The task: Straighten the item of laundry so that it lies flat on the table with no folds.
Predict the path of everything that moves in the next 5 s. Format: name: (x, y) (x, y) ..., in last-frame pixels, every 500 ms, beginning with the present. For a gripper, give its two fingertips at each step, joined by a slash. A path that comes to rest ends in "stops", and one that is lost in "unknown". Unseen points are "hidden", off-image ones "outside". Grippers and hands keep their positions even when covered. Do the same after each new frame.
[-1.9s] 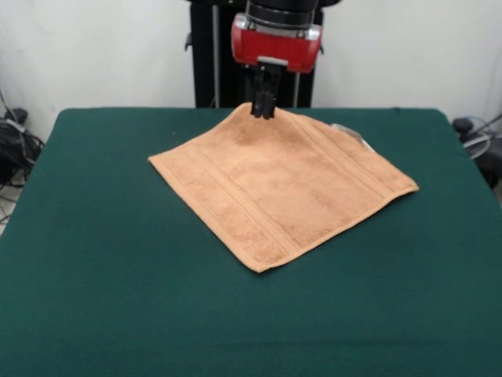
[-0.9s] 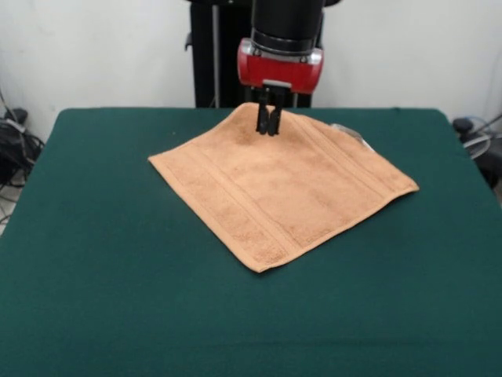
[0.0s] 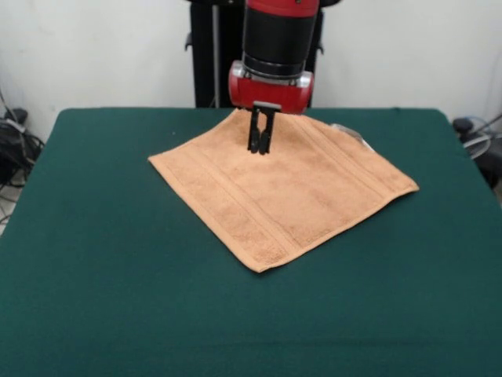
gripper: (261, 151)/(261, 151) (261, 158)/(261, 158) (262, 166)/(262, 166) (272, 184)/(272, 184) (274, 199)/(274, 199) (274, 207)/(274, 207) (274, 213)/(274, 213) (274, 215)/(274, 215) stops

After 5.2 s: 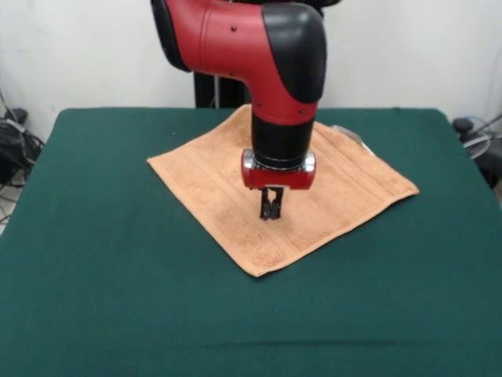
orange towel: (273, 186) (273, 186) (273, 186) (273, 186) (273, 186) (273, 186) (273, 186) (273, 186) (272, 187) (268, 196) (259, 216)
gripper: (272, 218)/(272, 218) (272, 219)/(272, 219) (272, 219)/(272, 219) (271, 219)/(271, 219) (271, 220)/(271, 220) (271, 220)/(271, 220) (271, 220)/(271, 220) (270, 220)/(270, 220) (270, 219)/(270, 219) (267, 221)/(267, 221) (248, 243)/(248, 243)

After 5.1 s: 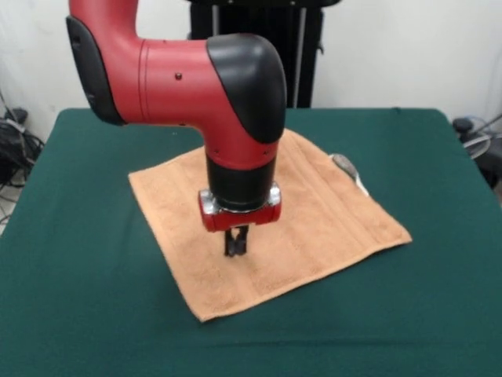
orange towel: (257, 220) (251, 227) stops
gripper: (239, 254)/(239, 254) (181, 310)/(181, 310) (140, 325)/(140, 325) (158, 316)/(158, 316) (182, 299)/(182, 299) (182, 280)/(182, 280) (181, 275)/(181, 275) (181, 278)/(181, 278) (180, 279)/(180, 279) stops

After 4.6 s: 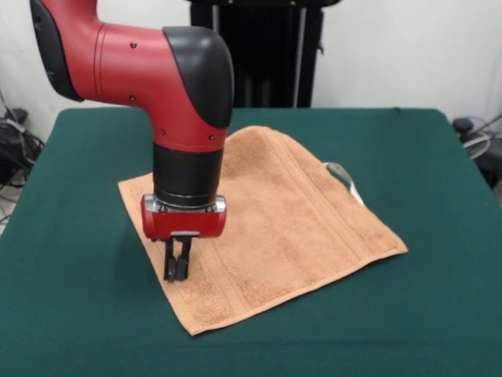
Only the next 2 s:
orange towel: (250, 229) (249, 229) (245, 233) (236, 242) (231, 250)
gripper: (179, 279)/(179, 279) (177, 280)/(177, 280) (172, 282)/(172, 282) (155, 296)/(155, 296) (143, 310)/(143, 310)

